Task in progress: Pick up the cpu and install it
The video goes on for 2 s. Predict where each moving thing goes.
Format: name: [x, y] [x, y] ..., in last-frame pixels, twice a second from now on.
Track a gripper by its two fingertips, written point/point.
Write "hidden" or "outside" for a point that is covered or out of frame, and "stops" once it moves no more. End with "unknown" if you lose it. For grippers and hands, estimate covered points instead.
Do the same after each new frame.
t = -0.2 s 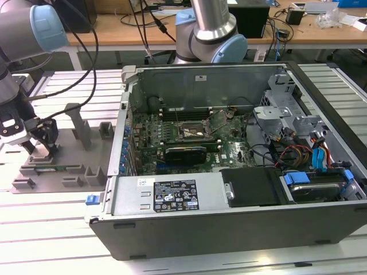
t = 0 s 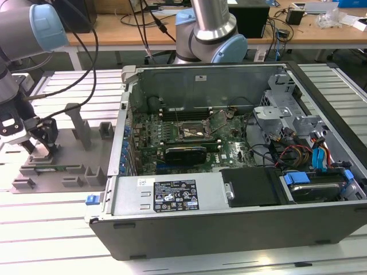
silver CPU chip: [41, 152] [37, 148] [35, 145] [32, 141] [30, 137]
gripper: [51, 149]/[33, 150] [49, 146]/[31, 146] [47, 143]/[28, 143] [45, 139]/[26, 140] [42, 135]/[23, 136]

